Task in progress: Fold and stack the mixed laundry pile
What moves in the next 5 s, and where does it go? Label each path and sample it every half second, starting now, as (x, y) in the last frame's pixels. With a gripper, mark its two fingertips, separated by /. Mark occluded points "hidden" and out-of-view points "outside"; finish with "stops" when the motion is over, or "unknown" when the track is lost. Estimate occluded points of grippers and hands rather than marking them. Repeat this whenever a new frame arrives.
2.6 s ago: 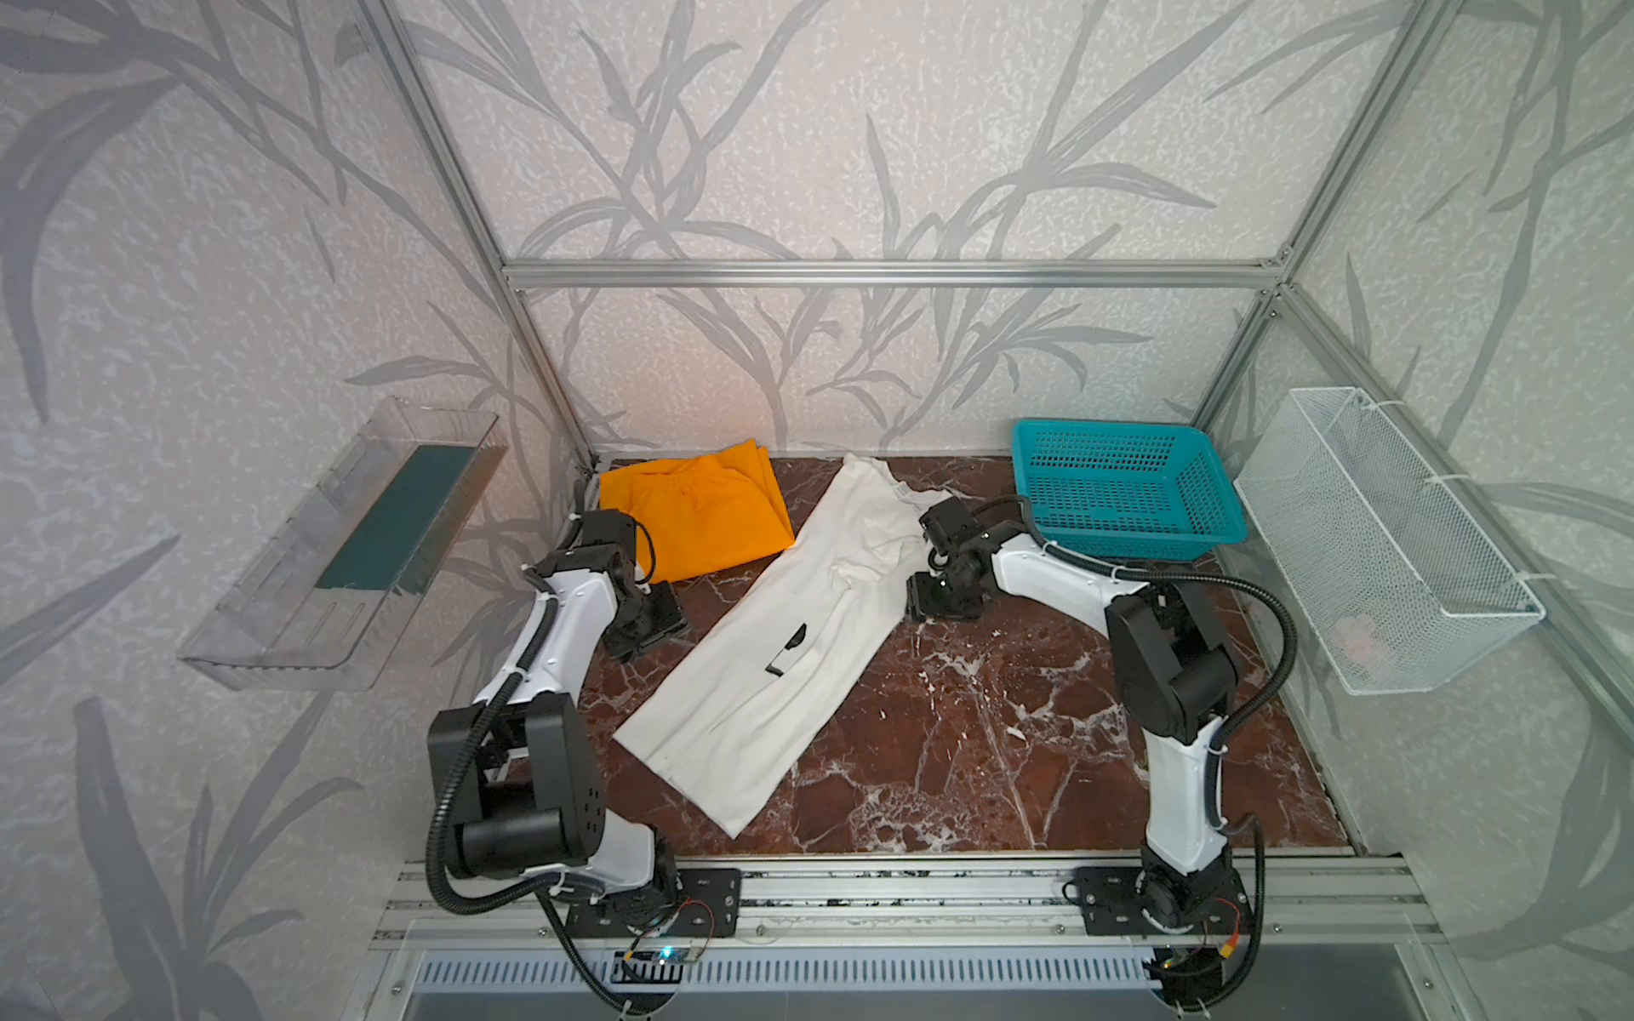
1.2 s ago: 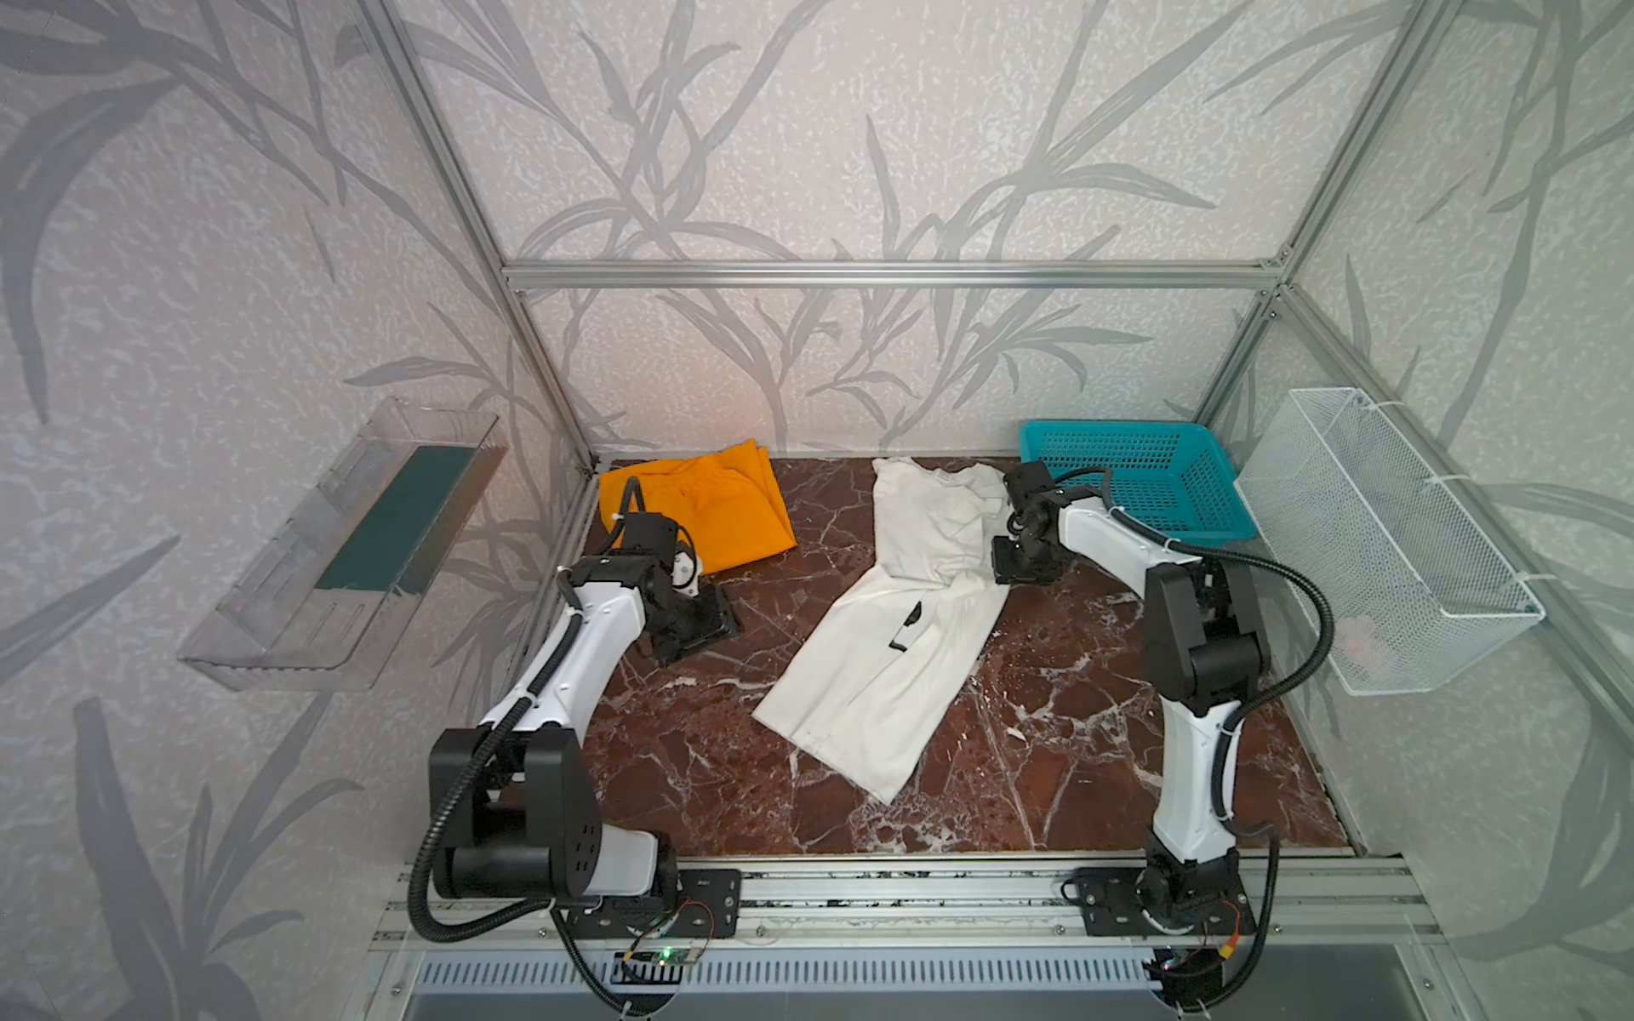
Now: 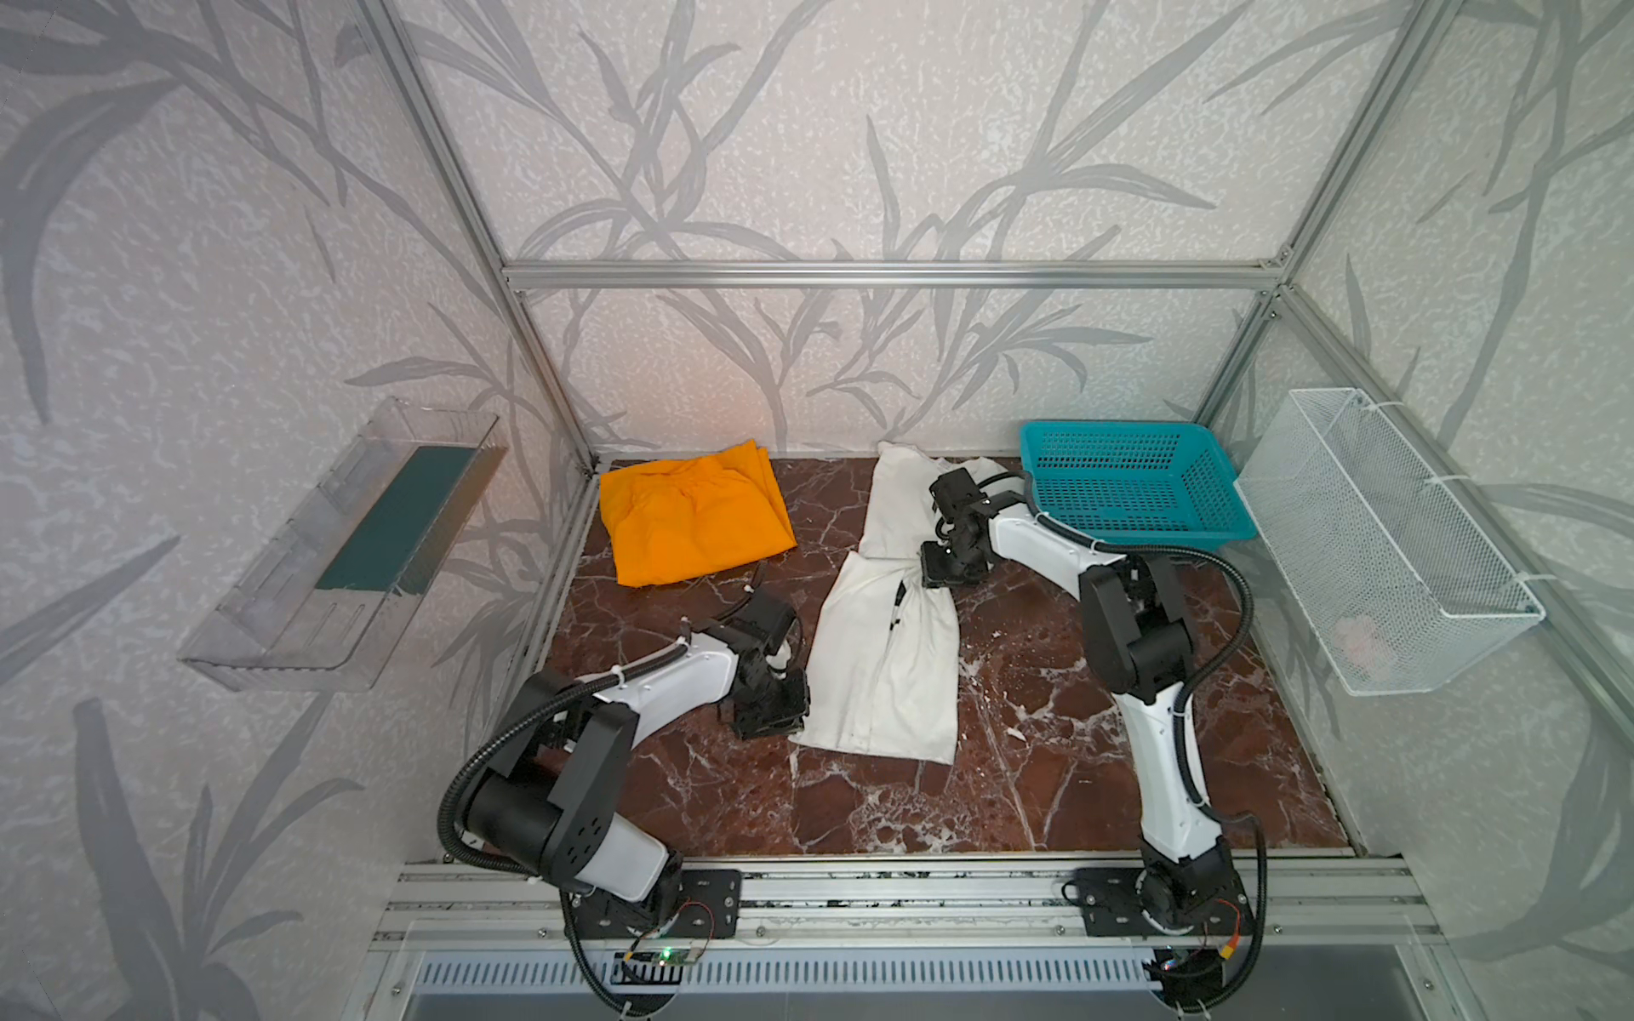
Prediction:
white t-shirt: (899, 610) (909, 606) (920, 602) (926, 600) (934, 606) stops
robot's left gripper: (799, 730)/(803, 729) (841, 751)/(844, 751) (860, 766)/(860, 766) (861, 766)/(861, 766) (866, 770)/(866, 770) (878, 777)/(878, 777) stops
robot's right gripper: (925, 581)/(945, 581) (959, 628)/(987, 624) (978, 737)/(1009, 734) (1003, 760)/(1013, 760) (1034, 763)/(1039, 763) (1030, 766)/(1053, 767) (1005, 761)/(1028, 761) (1021, 757)/(1022, 757) (1042, 763)/(1042, 763) (1013, 764)/(1050, 763) (1022, 777)/(1061, 777)

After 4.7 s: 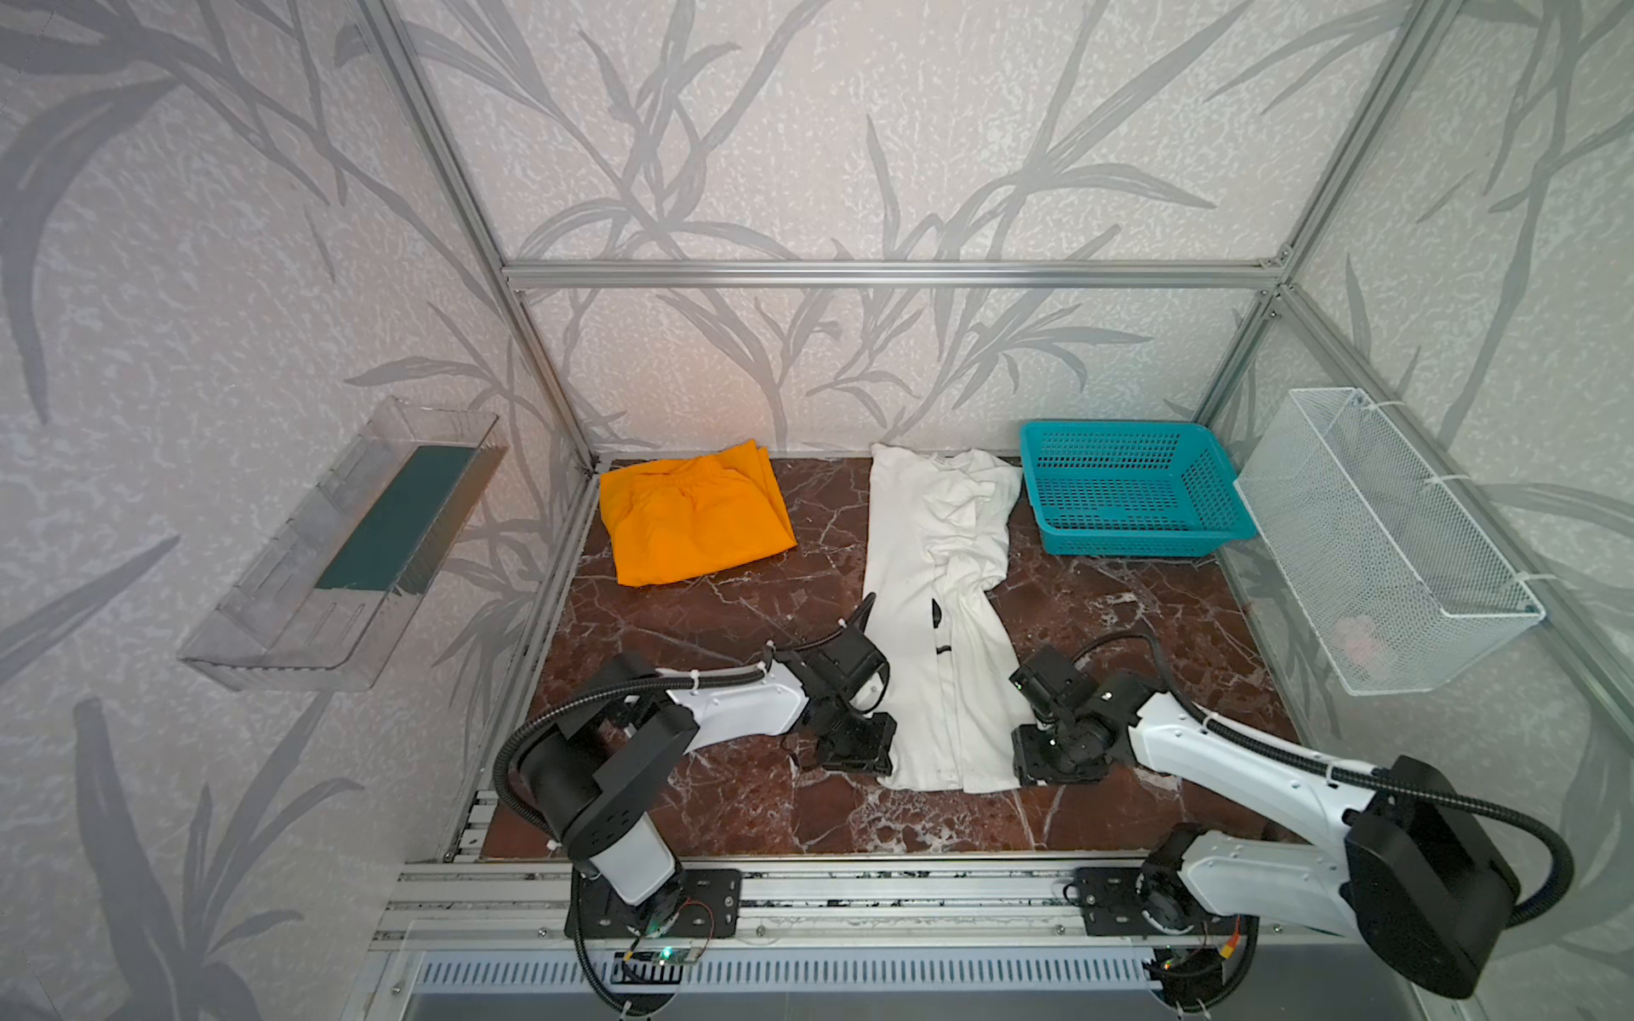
white t-shirt: (942, 613) (944, 614) (946, 623) (951, 638) (958, 642) (960, 643) (960, 643) (959, 644) (958, 645) stops
robot's left gripper: (884, 782)/(884, 782) (884, 782)/(884, 782) (883, 780)/(883, 780) (811, 816)/(811, 816) (838, 812)/(863, 813) (877, 827)/(898, 827) (894, 830)/(895, 830) (877, 820)/(901, 820) (895, 816)/(903, 816) (877, 822)/(877, 822) (873, 798)/(873, 798)
robot's right gripper: (1018, 771)/(1056, 770) (1024, 772)/(1062, 776) (1026, 771)/(1029, 772) (1053, 770)/(1054, 770) (1060, 799)/(1061, 799) (1056, 801)/(1057, 801) (1056, 803)/(1057, 803) (1055, 802)/(1057, 803) (1055, 802)/(1057, 802) (1048, 795)/(1050, 795) (1035, 779)/(1037, 779)

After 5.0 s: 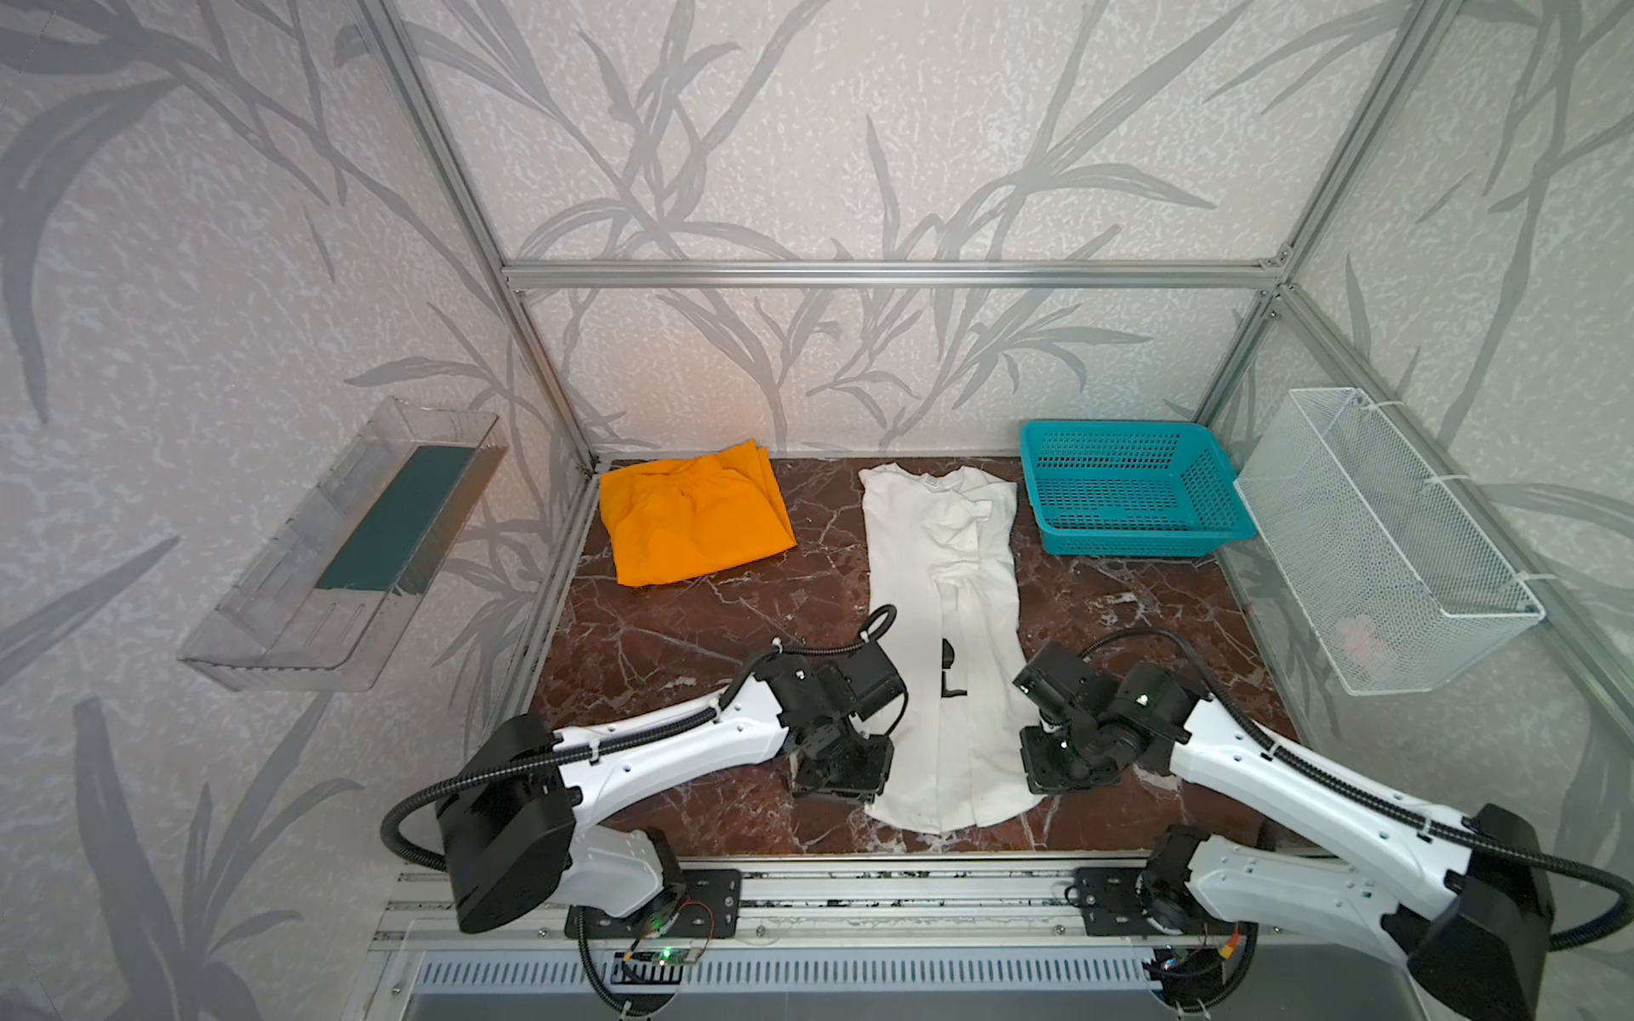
white t-shirt: (947, 651) (945, 624) (944, 596) (942, 574) (942, 574) (942, 574) (931, 597) (911, 636) stops
robot's left gripper: (873, 797)/(873, 797) (878, 660)/(878, 660) (886, 568)/(886, 568) (860, 572)/(879, 571) (840, 618)/(866, 617) (881, 657)/(896, 656) (868, 700)/(868, 700) (825, 717)/(840, 718) (855, 738)/(856, 738) stops
robot's right gripper: (1035, 779)/(1037, 779) (1024, 670)/(1025, 670) (1006, 588)/(1007, 588) (996, 576)/(1021, 579) (1015, 627)/(1045, 631) (1007, 664)/(1029, 669) (998, 708)/(1009, 709) (995, 708)/(1009, 707) (899, 674)/(904, 673) (870, 669)/(873, 668) (894, 603)/(898, 602)

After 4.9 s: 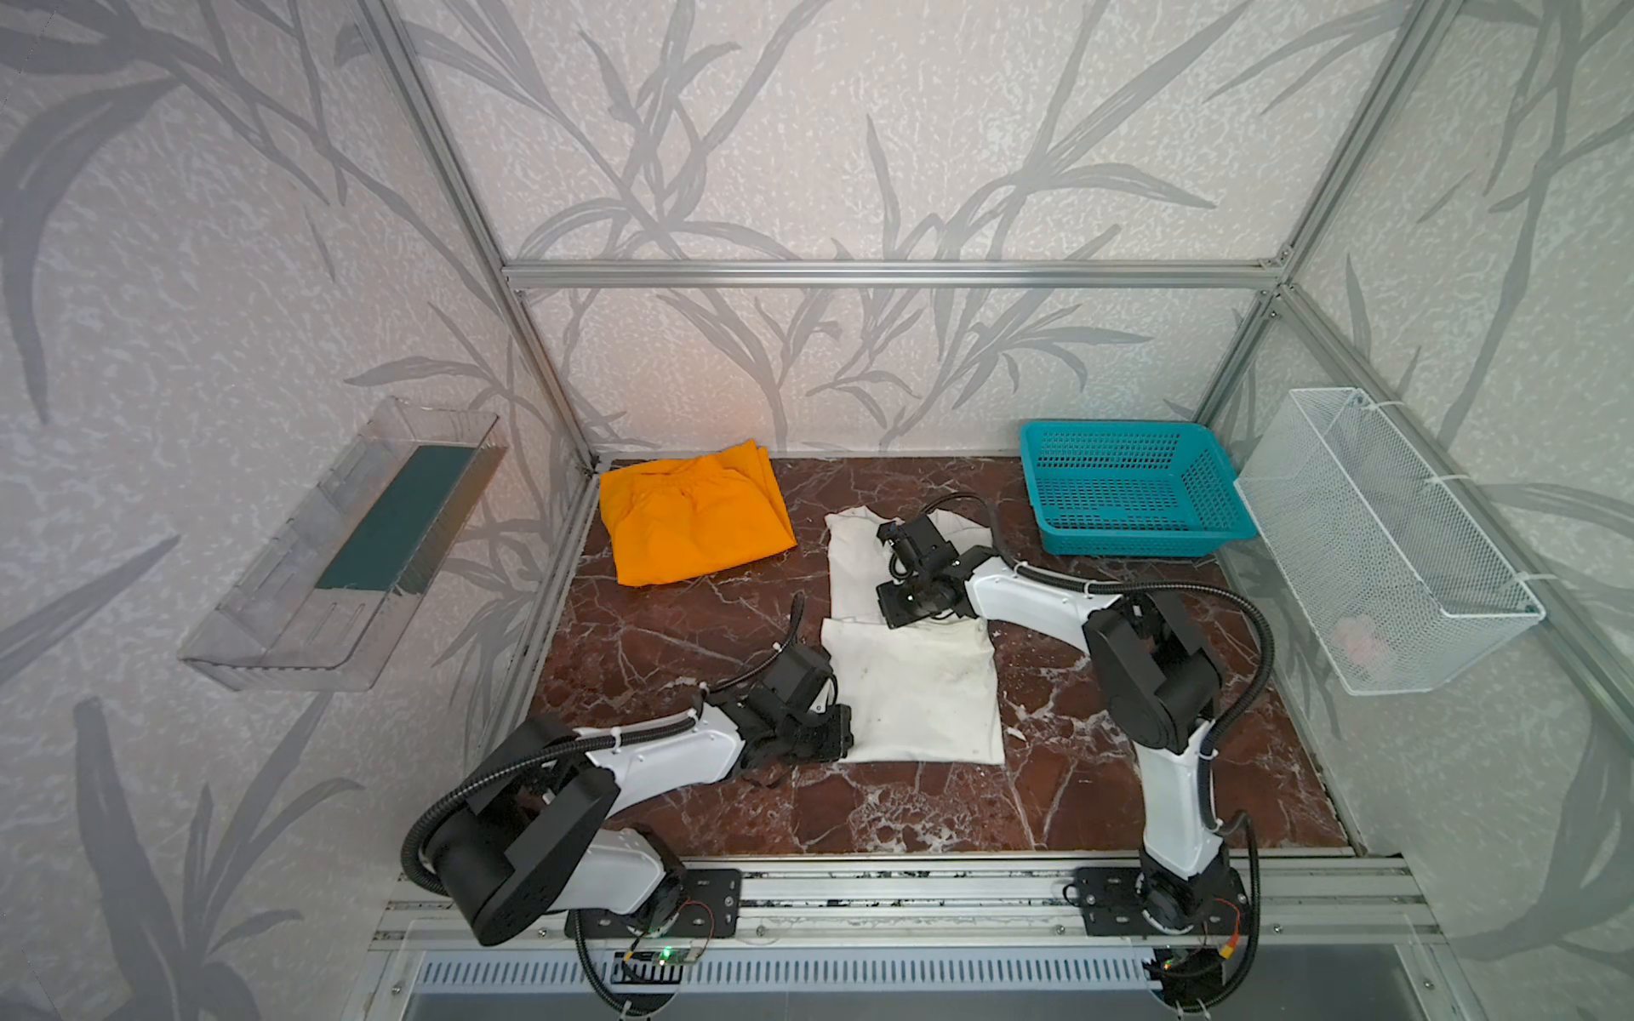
white t-shirt: (911, 636) (911, 636) (911, 636) (911, 636) (911, 636) (916, 642) (928, 659) (937, 665) (940, 655) (939, 644) (937, 626)
robot's left gripper: (853, 743)/(853, 743) (857, 743)/(857, 743) (822, 745)/(844, 742) (818, 758)/(838, 756) (830, 758)/(838, 757) (834, 760)/(834, 760) (838, 765)/(838, 765) (846, 746)/(846, 746) (864, 655)/(864, 655) (870, 582)/(870, 582) (866, 568)/(866, 568)
robot's right gripper: (886, 607)/(889, 606) (923, 616)/(928, 614) (983, 706)/(1004, 700) (997, 771)/(1024, 769) (988, 758)/(1005, 757) (1002, 762)/(1003, 762) (1023, 767)/(1023, 767) (1047, 756)/(1047, 756) (1044, 682)/(1044, 682) (1019, 589)/(1019, 589) (1002, 568)/(1002, 568)

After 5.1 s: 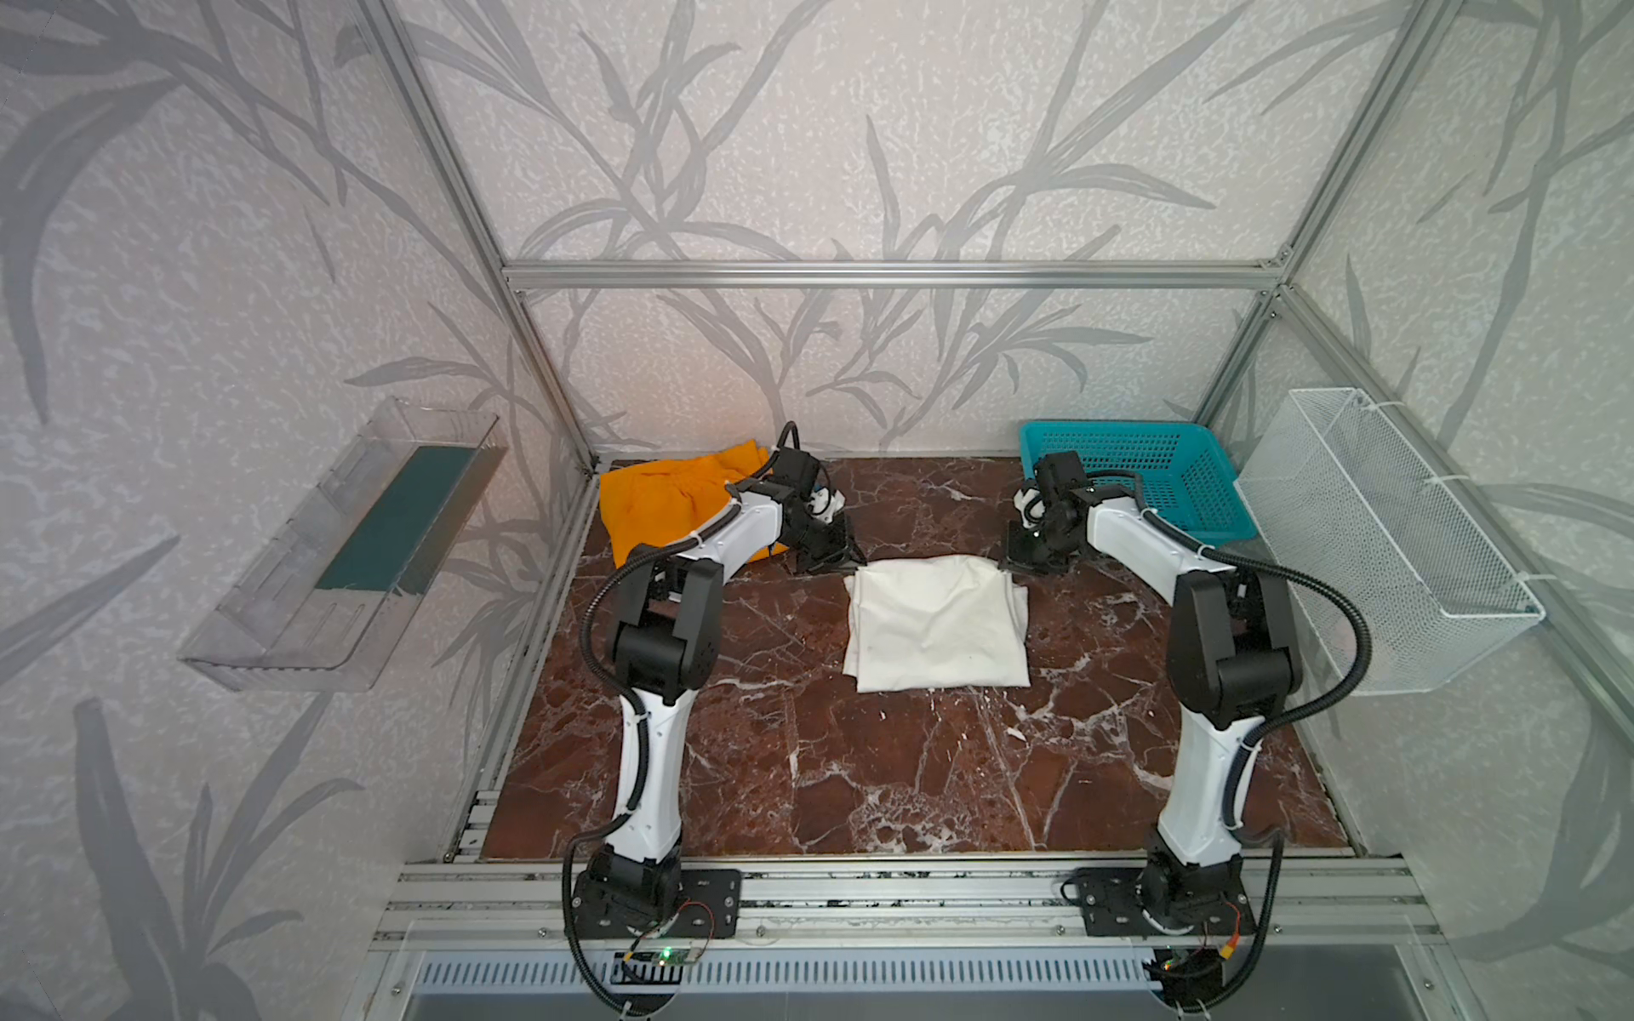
white t-shirt: (937, 623) (937, 623) (937, 623) (937, 623) (911, 597) (851, 550) (773, 508) (723, 494) (699, 498) (683, 500) (682, 500)
robot's left gripper: (862, 562)/(867, 559) (837, 555)/(856, 548) (843, 621)/(868, 615) (867, 629)/(879, 626) (863, 610)/(863, 610) (819, 488)/(819, 488) (730, 458)/(730, 458) (708, 403)/(708, 403) (667, 443)/(667, 443) (597, 482)/(641, 480) (651, 544)/(715, 537)
robot's right gripper: (998, 564)/(1005, 566) (996, 543)/(1023, 545) (997, 629)/(1025, 630) (995, 653)/(1022, 655) (1009, 621)/(1040, 622) (1017, 619)/(1049, 619) (1017, 622)/(1049, 624) (1015, 623)/(1045, 625) (1010, 626)/(1041, 629) (1005, 626)/(1035, 628) (1005, 599)/(1045, 591)

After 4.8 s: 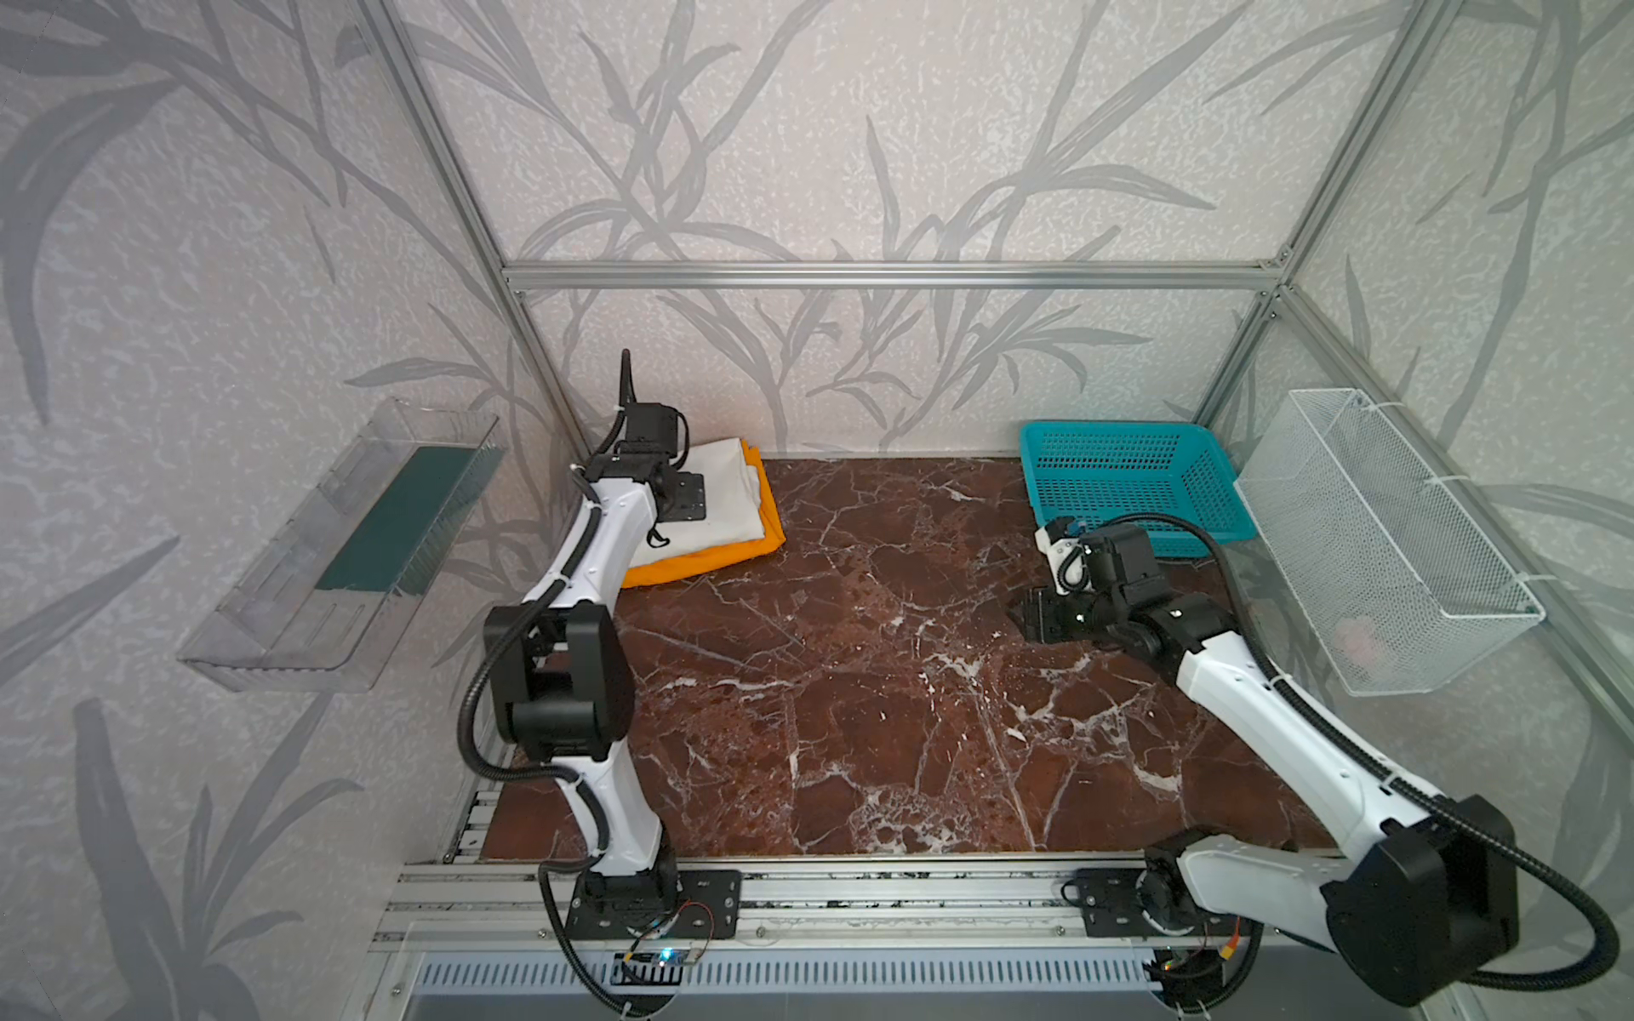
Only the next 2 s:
robot's left gripper: (627, 504)/(687, 502) (648, 618)/(709, 606) (634, 597)/(695, 586) stops
robot's right gripper: (1006, 608)/(1037, 605) (1016, 598)/(1075, 586) (1060, 613)/(1123, 611) (1059, 592)/(1121, 590) (1058, 592)/(1119, 590)

